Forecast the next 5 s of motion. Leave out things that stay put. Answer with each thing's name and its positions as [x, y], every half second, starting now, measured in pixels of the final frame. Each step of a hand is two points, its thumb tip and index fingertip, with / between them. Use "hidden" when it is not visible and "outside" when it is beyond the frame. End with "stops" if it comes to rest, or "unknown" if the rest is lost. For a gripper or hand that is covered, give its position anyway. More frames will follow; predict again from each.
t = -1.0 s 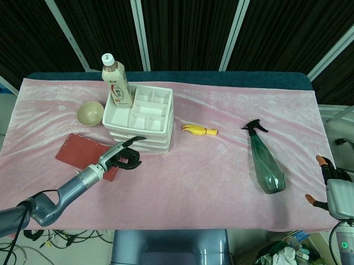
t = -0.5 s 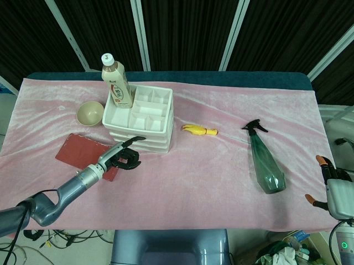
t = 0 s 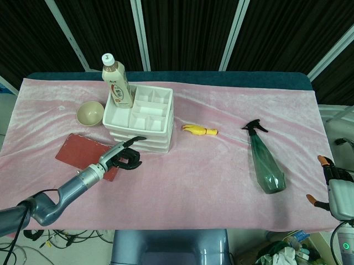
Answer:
clear plastic drawer: [139, 125] [139, 125] [139, 125] [139, 126] [139, 127] [139, 129] [139, 132] [140, 136] [140, 141] [140, 145] [139, 147]
left robot hand: [142, 162]/[147, 138] [141, 162]/[146, 138] [142, 164]/[146, 139] [141, 168]/[146, 140] [140, 171]/[146, 142] [139, 174]/[147, 145] [139, 178]/[147, 149] [139, 183]/[148, 154] [139, 189]/[150, 160] [139, 195]/[151, 166] [138, 201]/[151, 173]

